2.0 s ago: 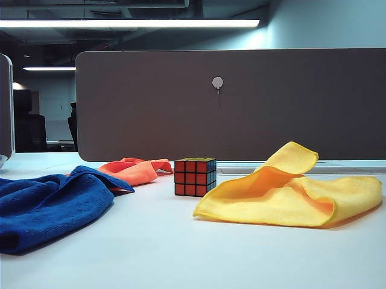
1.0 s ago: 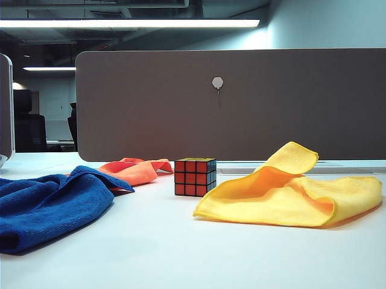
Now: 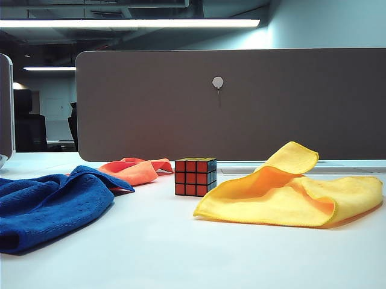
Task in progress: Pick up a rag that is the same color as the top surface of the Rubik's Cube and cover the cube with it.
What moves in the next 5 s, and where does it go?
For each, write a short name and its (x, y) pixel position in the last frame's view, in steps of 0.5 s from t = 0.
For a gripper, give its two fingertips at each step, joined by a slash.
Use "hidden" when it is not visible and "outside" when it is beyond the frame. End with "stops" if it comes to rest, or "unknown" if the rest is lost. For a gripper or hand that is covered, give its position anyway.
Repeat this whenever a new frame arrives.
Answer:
yellow rag: (291, 193) (291, 193) (291, 193) (291, 193) (291, 193) (291, 193) (292, 193) (287, 192) (270, 173) (246, 107) (227, 65)
robot's left gripper: outside outside outside outside (112, 27)/(112, 27) stops
robot's right gripper: outside outside outside (346, 11)/(347, 11) (328, 59)/(329, 59) (309, 130)/(334, 132) (321, 179)/(354, 181) (345, 195)/(351, 195) (314, 158)/(315, 158) (273, 66)/(274, 66) (247, 10)/(248, 11)

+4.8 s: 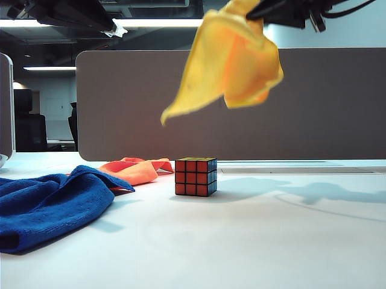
yellow rag: (229, 62) (224, 80) (218, 124) (212, 157) (207, 162) (206, 164) stops
robot's left gripper: (112, 27)/(112, 27) (112, 27)/(112, 27) (112, 27)/(112, 27) (112, 27)/(112, 27) (112, 28)/(112, 28) (112, 28)/(112, 28) (104, 31)/(104, 31) (77, 35)/(77, 35) (51, 18)/(51, 18) (43, 6)/(43, 6) outside
robot's right gripper: (250, 18)/(251, 18) (231, 38)/(231, 39) (219, 91)/(220, 91) (246, 133)/(247, 134) (233, 127)/(262, 145) (229, 76)/(254, 94) (238, 37)/(263, 55) (312, 8)/(317, 10) outside outside outside

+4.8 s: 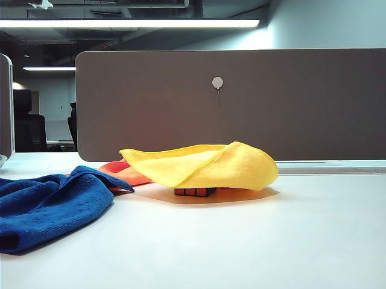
robot's left gripper: outside (37, 3)/(37, 3) outside (7, 3)/(7, 3) outside outside outside outside outside outside outside

